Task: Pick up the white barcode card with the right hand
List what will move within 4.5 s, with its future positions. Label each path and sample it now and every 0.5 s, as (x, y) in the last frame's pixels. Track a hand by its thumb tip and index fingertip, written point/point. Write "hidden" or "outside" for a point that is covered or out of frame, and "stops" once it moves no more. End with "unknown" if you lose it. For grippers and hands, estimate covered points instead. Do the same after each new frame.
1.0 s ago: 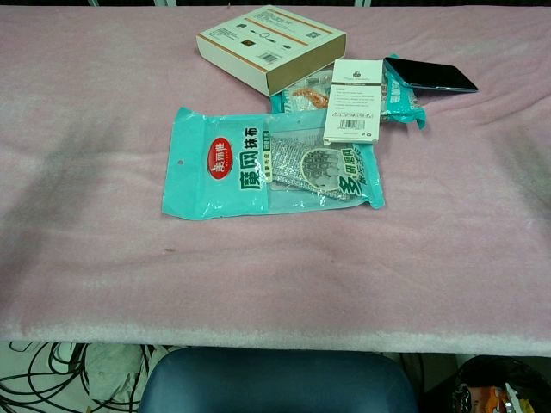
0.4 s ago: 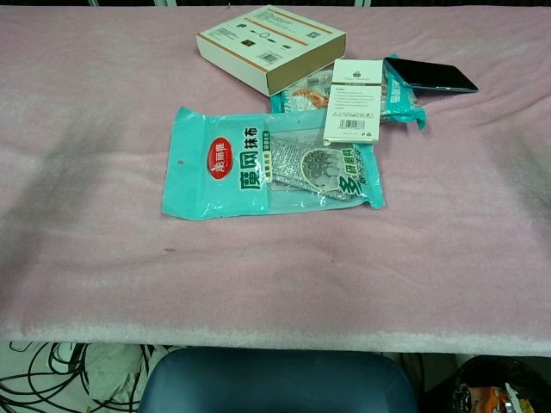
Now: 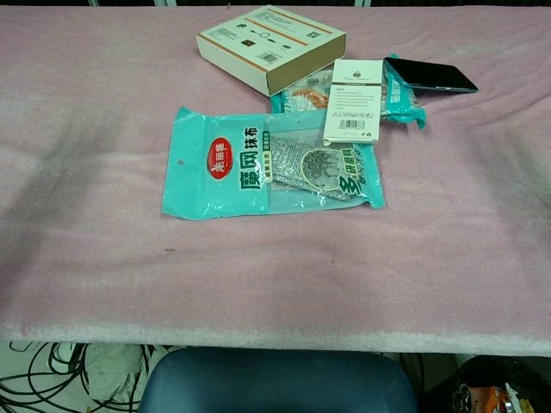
white barcode card box: (354, 101) (354, 101) (354, 101) (354, 101) (354, 101) (355, 103) (376, 98) (408, 46) (465, 23) hidden
teal and white snack packet: (349, 95) (349, 95) (349, 95) (349, 95) (349, 95) (350, 97) (362, 92) stops
five-fingered robot hand: outside (517, 103)/(461, 0) (429, 107)/(354, 13) (401, 119)/(313, 66) (393, 121)/(301, 92) (392, 130)/(322, 109) (397, 121)/(341, 99) (425, 79)/(365, 41) (474, 72)/(428, 0) outside

